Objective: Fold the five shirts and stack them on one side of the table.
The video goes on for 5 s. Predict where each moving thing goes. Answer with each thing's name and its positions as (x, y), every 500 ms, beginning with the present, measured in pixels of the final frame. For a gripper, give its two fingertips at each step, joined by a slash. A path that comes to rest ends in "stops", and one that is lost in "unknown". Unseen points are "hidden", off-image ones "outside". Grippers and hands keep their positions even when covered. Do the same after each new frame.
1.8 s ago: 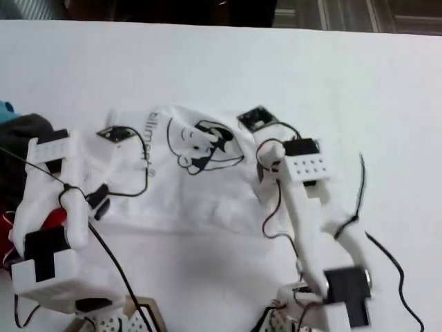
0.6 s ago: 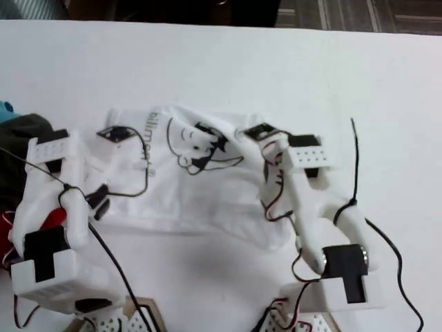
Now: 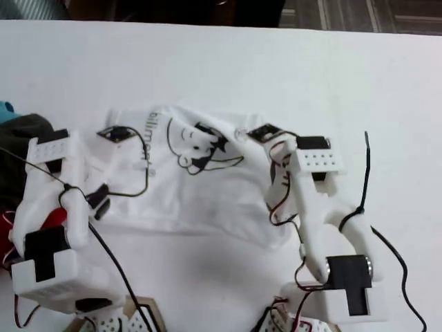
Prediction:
white shirt with black cartoon print: (190, 173) (189, 173) (191, 167) (193, 153) (195, 133) (204, 127) (208, 155) (199, 168) stops
left gripper: (97, 219)/(93, 215) (97, 219)/(93, 215) (99, 213)/(94, 209) (98, 181)/(93, 177) (83, 132)/(78, 128) (96, 145)/(88, 140) (129, 209)/(112, 196) (137, 216)/(108, 199) (152, 214)/(121, 205) (154, 229)/(126, 224) (156, 234)/(141, 231)
right gripper: (282, 233)/(291, 230) (278, 233)/(286, 230) (287, 207)/(293, 204) (304, 144)/(311, 141) (314, 81)/(321, 80) (328, 64)/(335, 63) (331, 119)/(338, 117) (328, 149)/(335, 147) (327, 160)/(334, 158) stops

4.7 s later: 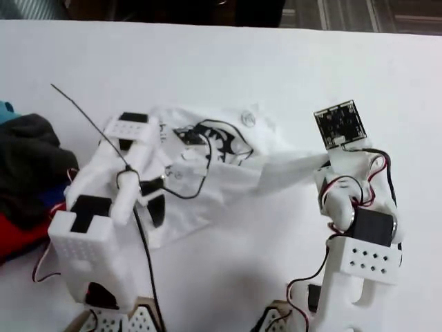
white shirt with black cartoon print: (199, 169) (198, 170) (196, 172) (198, 167) (202, 160) (205, 154) (207, 124) (211, 99) (220, 113) (225, 124) (176, 130)
left gripper: (157, 228)/(130, 223) (155, 238)/(148, 237) (158, 263)/(151, 261) (151, 246)/(145, 244) (142, 220)/(136, 216) (133, 193)/(127, 189) (95, 138)/(89, 133) (54, 88)/(48, 84) (35, 89)/(28, 84) (40, 89)/(33, 84) (26, 80)/(19, 75)
right gripper: (329, 161)/(336, 159) (329, 161)/(336, 159) (329, 161)/(336, 159) (329, 155)/(337, 152) (330, 146)/(337, 144) (330, 138)/(337, 136) (342, 73)/(350, 71) (360, 7)/(371, 7) (390, 3)/(402, 3) (381, 13)/(394, 12) (390, 0)/(408, 0)

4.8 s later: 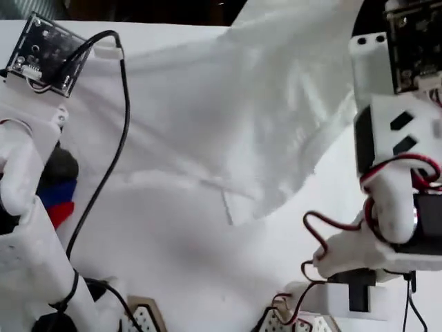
white shirt with black cartoon print: (218, 107) (114, 165) (109, 169) (110, 170) (111, 170) (140, 154) (191, 137) (208, 136) stops
left gripper: (33, 80)/(26, 75) (15, 80)/(8, 75) (11, 86)/(4, 82) (17, 99)/(10, 94) (23, 111)/(16, 107) (51, 129)/(44, 124) (95, 152)/(89, 148) (105, 159)/(99, 155) (102, 157)/(96, 153) stops
right gripper: (374, 0)/(386, 0) (416, 0)/(441, 0) (238, 90)/(266, 80) (207, 123)/(227, 115) (177, 155)/(188, 150) (200, 147)/(206, 143) (270, 115)/(276, 113) (286, 103)/(303, 101) (257, 150)/(279, 142) (229, 200)/(251, 188) (230, 192)/(251, 182)

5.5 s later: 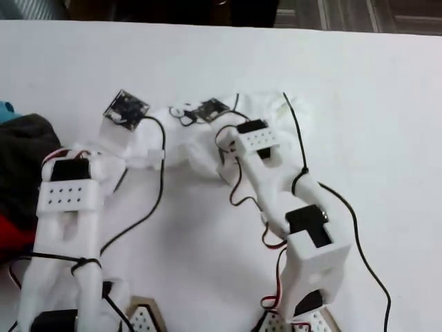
white shirt with black cartoon print: (209, 136) (209, 135) (209, 135) (209, 135) (209, 135) (208, 134) (207, 133) (211, 129) (216, 124) (223, 123) (235, 161)
left gripper: (102, 156)/(95, 152) (102, 156)/(95, 152) (102, 156)/(95, 152) (102, 156)/(95, 152) (102, 156)/(95, 152) (102, 156)/(95, 152) (102, 156)/(95, 152) (86, 139)/(80, 135) (68, 117)/(60, 113) (52, 103)/(45, 99) (54, 138)/(42, 131)
right gripper: (231, 185)/(251, 176) (233, 183)/(251, 175) (234, 181)/(251, 173) (236, 178)/(248, 172) (237, 174)/(243, 172) (241, 166)/(247, 163) (244, 157)/(251, 154) (279, 112)/(287, 112) (320, 58)/(333, 61) (362, 15)/(379, 21) (391, 70)/(414, 81)

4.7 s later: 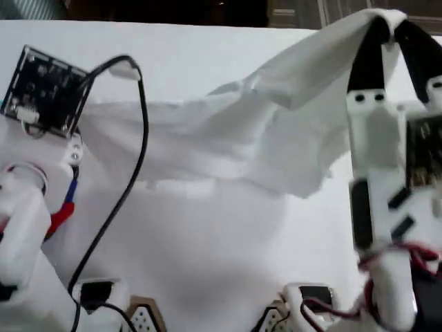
white shirt with black cartoon print: (230, 127) (238, 184) (215, 176) (203, 159) (202, 158) (201, 158) (201, 163) (202, 166) (206, 178) (204, 185) (203, 187)
left gripper: (52, 109)/(45, 105) (55, 156)/(41, 149) (73, 120)/(66, 116) (98, 86)/(91, 82) (111, 88)/(104, 84) (117, 100)/(111, 96) (118, 111)/(111, 107) (116, 138)/(111, 134) (106, 160)/(101, 156) (107, 205)/(102, 201) (107, 216)/(102, 212)
right gripper: (378, 17)/(399, 24) (400, 105)/(423, 119) (317, 30)/(333, 33) (279, 29)/(287, 28) (278, 46)/(285, 44) (280, 58)/(287, 56) (259, 75)/(266, 73) (274, 95)/(281, 93) (289, 122)/(296, 120) (299, 216)/(306, 213) (292, 241)/(299, 239)

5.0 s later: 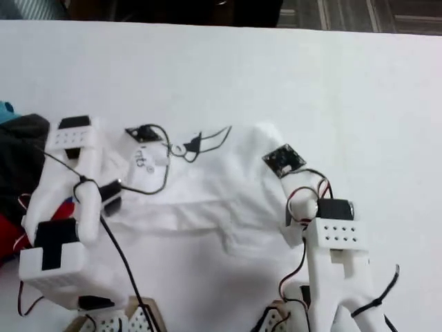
white shirt with black cartoon print: (203, 187) (204, 185) (205, 173) (205, 157) (206, 161) (206, 168) (205, 171) stops
left gripper: (107, 216)/(102, 212) (100, 181)/(95, 177) (100, 127)/(95, 123) (110, 101)/(105, 96) (121, 117)/(115, 113) (119, 133)/(114, 129) (116, 142)/(111, 138) (114, 147)/(108, 143) (115, 143)/(110, 139) stops
right gripper: (292, 241)/(299, 239) (296, 186)/(303, 183) (297, 108)/(304, 105) (295, 71)/(302, 68) (292, 79)/(301, 77) (308, 98)/(323, 98) (299, 114)/(319, 115) (270, 123)/(289, 121) (240, 136)/(253, 133) (258, 129)/(267, 126) (260, 129)/(267, 126)

